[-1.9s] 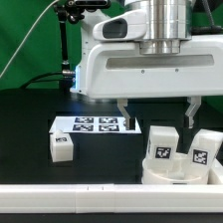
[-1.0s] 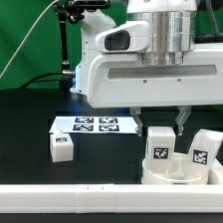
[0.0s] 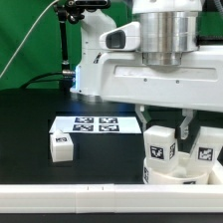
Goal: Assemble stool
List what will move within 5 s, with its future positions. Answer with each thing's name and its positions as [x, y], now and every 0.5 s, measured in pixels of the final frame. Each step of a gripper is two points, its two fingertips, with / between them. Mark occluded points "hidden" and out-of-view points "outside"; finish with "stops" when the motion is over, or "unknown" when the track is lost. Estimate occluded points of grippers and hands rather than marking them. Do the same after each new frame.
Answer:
white tagged stool leg: [161, 151] [169, 150] [182, 149] [188, 148] [191, 147] stops
white tagged stool leg: [206, 151] [202, 143] [185, 138] [174, 137] [166, 137] [167, 138] stops
gripper: [154, 134]/[176, 137] [169, 134]/[184, 139] [189, 133]/[196, 140] [200, 133]/[199, 140] [204, 132]/[200, 140] [207, 125]/[204, 139] [206, 116]/[216, 127] [190, 117]/outside [185, 119]/outside [185, 123]/outside [187, 126]/outside

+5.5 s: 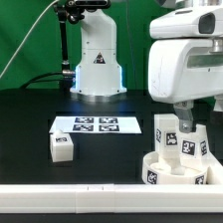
round white stool seat: [175, 169] [175, 169] [175, 169] [175, 169] [175, 169] [176, 170] [176, 170] [176, 170] [175, 169] [174, 166] [171, 159]
white tagged stool leg: [193, 146] [193, 146] [193, 146] [194, 146] [196, 146] [198, 146] [198, 146] [199, 147] [203, 147] stops
white tagged stool leg: [168, 139] [168, 139] [168, 139] [167, 138] [167, 138] [162, 139] [162, 139] [164, 139] [166, 138] [169, 135] [174, 128]
gripper: [192, 131]/[216, 124] [196, 136]/[220, 129] [190, 141]/[215, 134] [197, 139]/[211, 135] [195, 139]/[213, 136] [188, 137]/[212, 137] [187, 137]/[210, 138] [188, 136]/[207, 139] [193, 135]/[202, 140] [198, 135]/[198, 140] [207, 134]/[201, 140]

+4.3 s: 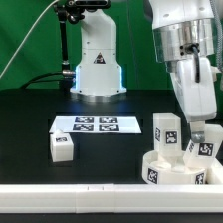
round white stool seat: [175, 169] [172, 162] [169, 163] [168, 166] stops
white tagged stool leg: [203, 148] [204, 148] [199, 146] [195, 145] stops
white tagged stool leg: [168, 138] [172, 131] [167, 132] [162, 135] stops
gripper: [196, 135]/[199, 141] [203, 134]/[199, 140] [209, 134]/[204, 140] [193, 114]/[192, 123] [188, 105]/[187, 112] [142, 114]/[151, 120] [116, 118]/[125, 124] [103, 124]/[134, 128] [93, 127]/[134, 127] [68, 136]/[109, 135] [49, 140]/[90, 140]

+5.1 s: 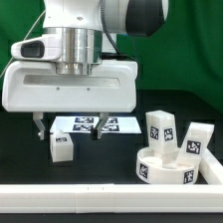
white tagged stool leg: [62, 146] [62, 146] [62, 146] [62, 146] [62, 146] [62, 146] [67, 140] [75, 128] [83, 117] [83, 120] [89, 121]
gripper: [49, 140]/[90, 140] [36, 146]/[76, 146] [40, 144]/[79, 144] [44, 143]/[83, 143] [45, 146]/[81, 146] [42, 151]/[79, 149] [48, 154]/[70, 153] [51, 149]/[70, 148] [77, 111]/[98, 111] [71, 122]/[92, 123] [76, 120]/[99, 121]

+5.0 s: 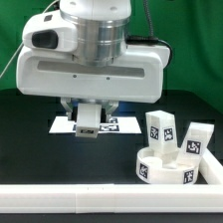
white tagged stool leg: [162, 135] [162, 135] [162, 135] [162, 135] [162, 135] [162, 135] [162, 135] [163, 134] [165, 134] stops
white tagged stool leg: [89, 121] [86, 129] [94, 130] [116, 125] [141, 120] [153, 121] [156, 126] [156, 132] [157, 137] [158, 138] [156, 137]
gripper: [76, 120]/[99, 121] [73, 125]/[96, 126] [83, 121]/[106, 122] [112, 110]/[135, 110] [114, 110]/[138, 111] [147, 105]/[170, 105] [146, 113]/[169, 113] [146, 120]/[169, 120] [146, 125]/[168, 126] [148, 125]/[171, 126] [138, 127]/[181, 128]

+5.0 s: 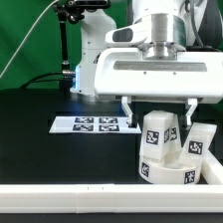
white tagged stool leg: [156, 137] [156, 137] [156, 137] [156, 137] [156, 137] [156, 137] [156, 137] [155, 136] [155, 136] [156, 137] [162, 138]
gripper: [138, 127]/[181, 128] [126, 114]/[171, 114] [121, 110]/[167, 109] [120, 113]/[164, 111] [121, 112]/[164, 109] [128, 112]/[168, 114] [133, 117]/[172, 121] [134, 123]/[173, 127] [143, 124]/[163, 126] [145, 124]/[161, 127] [152, 124]/[158, 129]

